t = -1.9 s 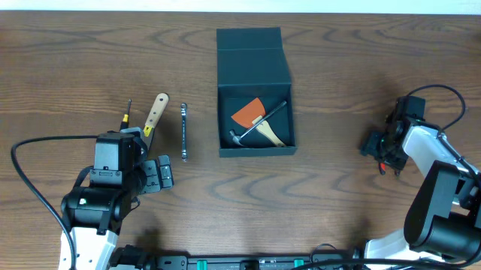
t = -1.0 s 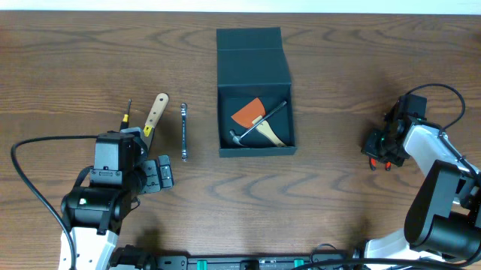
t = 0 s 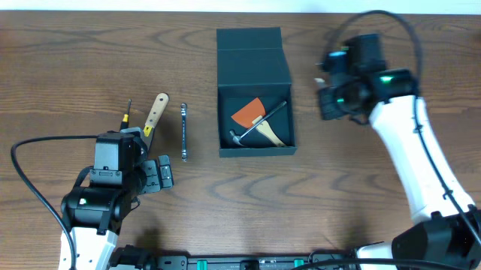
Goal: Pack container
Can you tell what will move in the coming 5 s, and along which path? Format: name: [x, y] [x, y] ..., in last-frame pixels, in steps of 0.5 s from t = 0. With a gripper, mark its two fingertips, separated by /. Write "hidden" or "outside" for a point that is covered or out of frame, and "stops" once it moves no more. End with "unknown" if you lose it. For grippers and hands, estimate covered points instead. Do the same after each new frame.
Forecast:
red-handled pliers: hidden hidden [252, 129] [252, 136] stops
left gripper: [170, 173]/[126, 177] [170, 173]/[126, 177] [170, 173]/[126, 177] [170, 172]/[126, 177] [169, 164]/[126, 169] [169, 138]/[126, 144] [182, 136]/[144, 139] [196, 134]/[163, 135] [199, 133]/[171, 133] [192, 134]/[173, 133] [184, 134]/[175, 134]
right gripper: [325, 105]/[340, 102] [258, 127]/[268, 115] [250, 133]/[259, 122] [256, 135]/[268, 121] [271, 109]/[291, 98] [323, 78]/[334, 83] [320, 83]/[331, 86] [316, 88]/[327, 88] [315, 90]/[326, 89] stops

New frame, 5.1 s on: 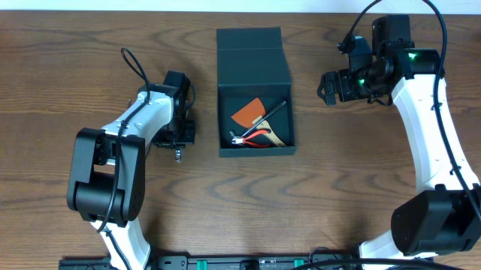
silver wrench: [179, 133] [184, 124] [216, 97] [254, 111] [254, 124] [253, 133] stops
left gripper: [183, 134]/[176, 134] [185, 129]/[178, 128] [208, 114]/[202, 108] [243, 122]/[239, 115] [243, 133]/[238, 124] [226, 134]/[211, 117] [196, 123]/[166, 105] [177, 124]/[149, 111] [170, 125]/[142, 114] [168, 124]/[145, 115] [165, 121]/[155, 116]

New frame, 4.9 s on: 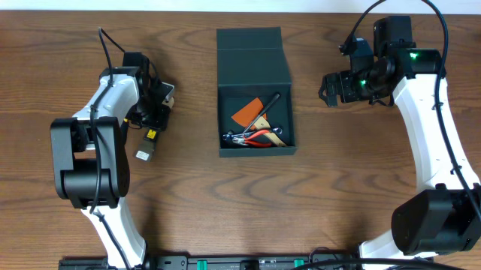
putty knife with pale wooden handle: [156, 128] [166, 118] [176, 107] [227, 100] [249, 111] [258, 119] [257, 124] [255, 129] [255, 133] stops
left gripper: [163, 122]/[153, 118] [171, 117]/[161, 111] [178, 111]/[168, 104] [226, 109]/[218, 99] [247, 118]/[243, 108] [256, 125]/[255, 114] [256, 130]/[255, 119] [254, 136]/[251, 122] [251, 141]/[246, 120] [249, 147]/[240, 119] [156, 88]/[113, 84]

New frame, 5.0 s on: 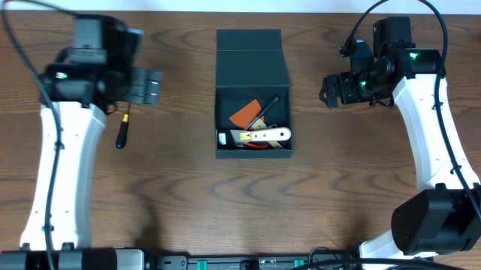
black and yellow screwdriver: [124, 125] [124, 125] [124, 125] [124, 125] [127, 125] [130, 124] [132, 124] [133, 125] [152, 110] [223, 95] [254, 104]
left gripper: [156, 88]/[113, 84] [141, 108]/[106, 105] [143, 129]/[112, 123] [147, 136]/[116, 129] [143, 136]/[121, 131] [138, 134]/[125, 131] [135, 133]/[128, 132] [136, 133]/[128, 132] [153, 123]/[145, 121] [209, 111]/[203, 105] [235, 116]/[231, 108]

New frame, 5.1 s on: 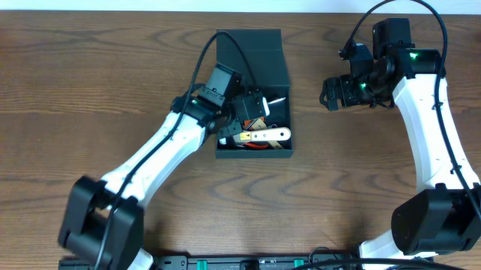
black and yellow screwdriver: [258, 106] [253, 122] [255, 128] stops
left gripper: [238, 118]/[235, 110] [238, 133]/[233, 118] [228, 124]/[209, 104] [206, 108]/[170, 94] [196, 104]/[154, 95] stops
right gripper: [321, 98]/[332, 96] [321, 99]/[332, 97] [326, 98]/[334, 98] [314, 103]/[319, 104] [288, 114]/[292, 117] [283, 118]/[286, 121] [282, 129]/[286, 132] [292, 101]/[295, 104] [304, 63]/[306, 67] [300, 85]/[303, 89] [296, 108]/[300, 112]

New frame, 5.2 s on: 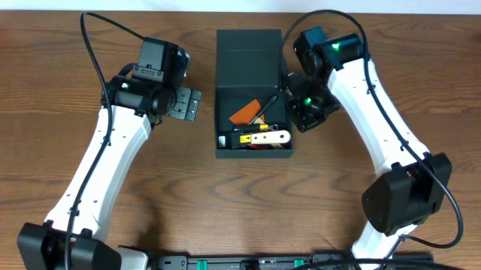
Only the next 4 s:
left gripper: [195, 106]/[154, 97] [191, 101]/[154, 95] [185, 92]/[155, 92] [189, 86]/[171, 83] [191, 82]/[180, 78] [191, 82]/[180, 78] [188, 79]/[179, 76] stops
right gripper: [295, 117]/[298, 121] [288, 103]/[291, 107] [280, 70]/[282, 74] [285, 70]/[287, 73] [291, 69]/[292, 72] [295, 70]/[297, 73] [298, 73]/[300, 76] [289, 73]/[290, 76] [284, 63]/[285, 66]

